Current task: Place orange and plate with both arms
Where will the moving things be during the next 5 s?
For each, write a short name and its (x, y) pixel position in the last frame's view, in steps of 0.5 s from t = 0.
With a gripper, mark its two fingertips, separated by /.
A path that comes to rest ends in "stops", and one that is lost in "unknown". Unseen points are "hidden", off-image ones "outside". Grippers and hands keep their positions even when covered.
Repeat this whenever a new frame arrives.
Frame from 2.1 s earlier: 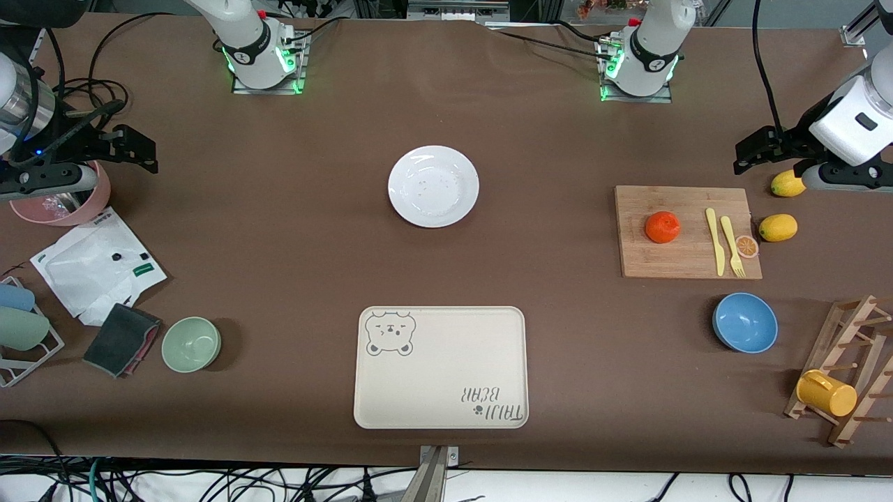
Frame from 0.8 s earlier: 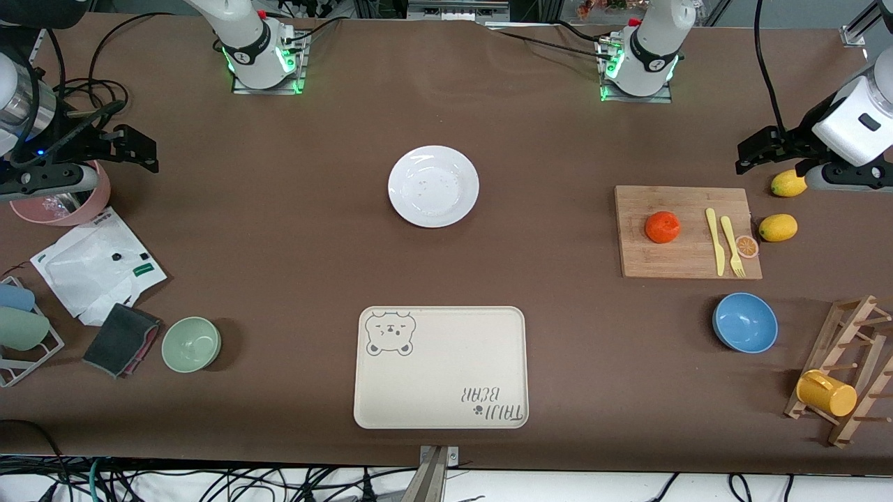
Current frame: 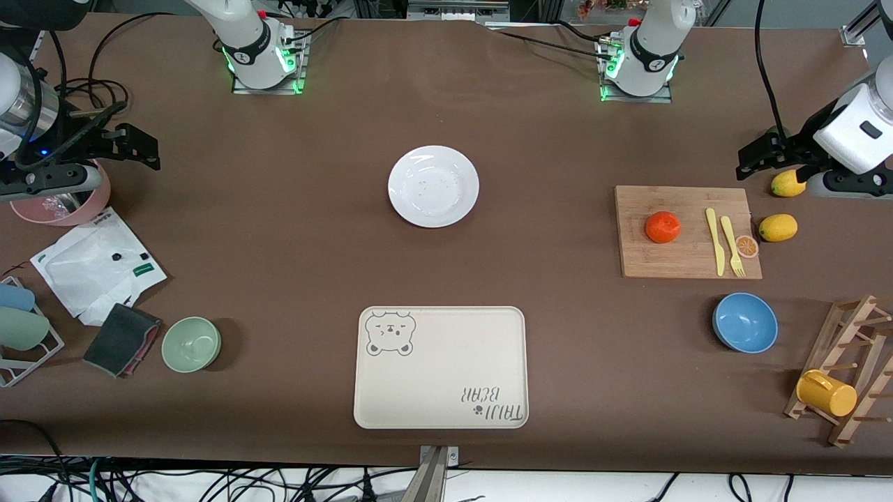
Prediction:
robot's left gripper: (740, 174)/(795, 176) (738, 181)/(792, 183) (721, 178)/(772, 181) (674, 232)/(716, 234) (654, 223)/(691, 231) (649, 217)/(685, 228) (645, 220)/(680, 233) (650, 222)/(679, 232) (626, 212)/(659, 223) (537, 197)/(571, 200) (459, 186)/(490, 182)

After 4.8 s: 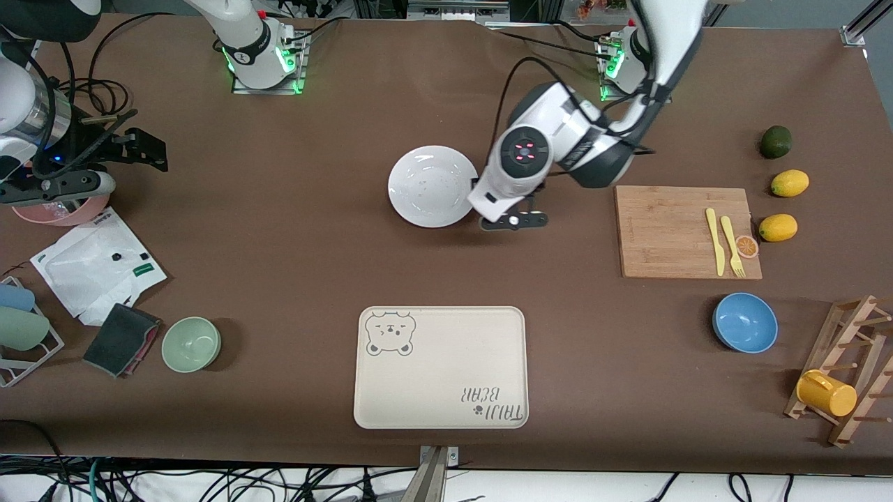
robot's left gripper: (487, 190)/(521, 188) (428, 188)/(457, 180) (426, 193)/(457, 183) (436, 204)/(471, 193) (523, 217)/(567, 211) (633, 210)/(682, 214) (710, 193)/(765, 200) (727, 177)/(781, 181) stops
robot's right gripper: (108, 175)/(163, 167) (110, 175)/(165, 167) (111, 176)/(165, 168) (113, 176)/(167, 168) (142, 181)/(192, 171) (207, 202)/(248, 192) (277, 206)/(307, 196) (330, 197)/(351, 184) (366, 204)/(384, 189) (377, 201)/(395, 187) (386, 199)/(404, 184)

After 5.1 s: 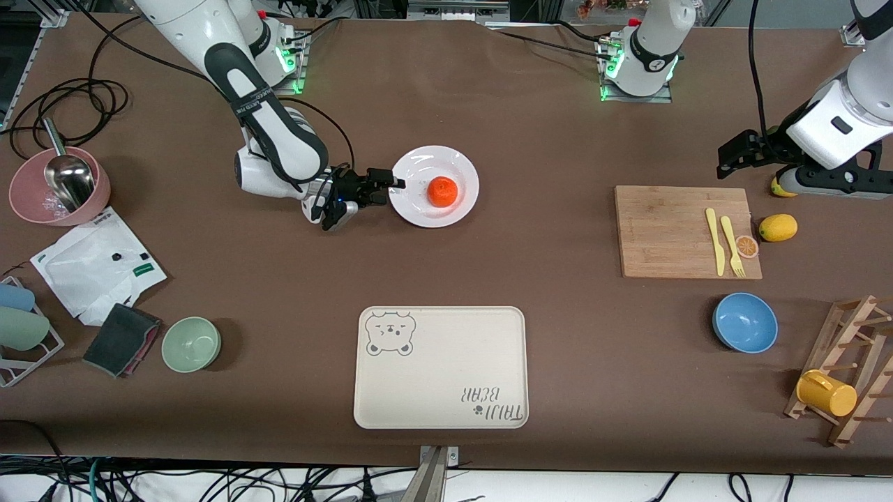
orange: (442, 191) (442, 191) (442, 191) (442, 191) (443, 191) (444, 191) (446, 200) (455, 226) (461, 286) (456, 333) (455, 355)
white plate: (434, 185) (434, 185) (434, 185) (434, 185) (435, 185) (435, 185) (437, 193) (447, 218) (454, 273) (449, 319) (446, 341)
robot's right gripper: (387, 199)/(404, 185) (390, 199)/(406, 186) (398, 199)/(409, 189) (400, 198)/(408, 190) (403, 196)/(407, 193) (405, 195)/(405, 194) (406, 199)/(407, 199) (414, 221)/(414, 220) (419, 278)/(419, 278) (411, 328)/(411, 328) (412, 339)/(413, 339)

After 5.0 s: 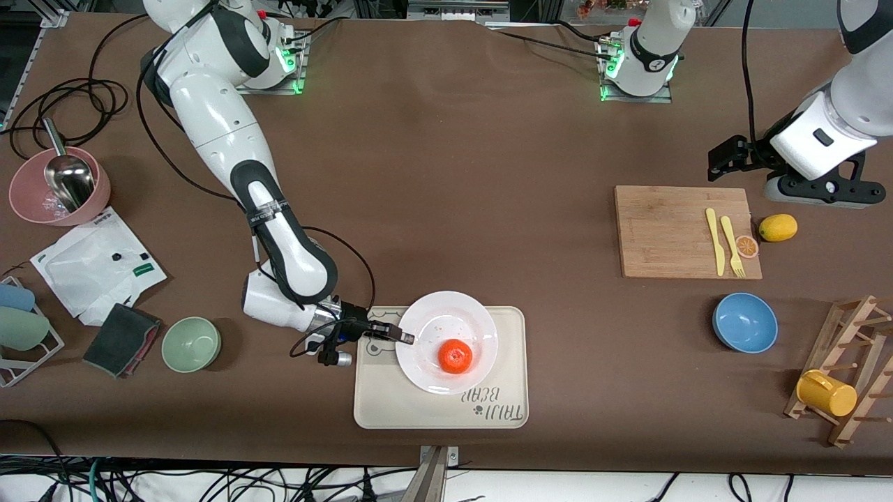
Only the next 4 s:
robot's right gripper: (413, 340)/(413, 340) (405, 345)/(413, 345) (394, 337)/(410, 334) (369, 315)/(390, 309) (297, 274)/(328, 260) (194, 206)/(239, 191) (160, 190)/(210, 176) (144, 194)/(196, 182) (140, 194)/(192, 182)

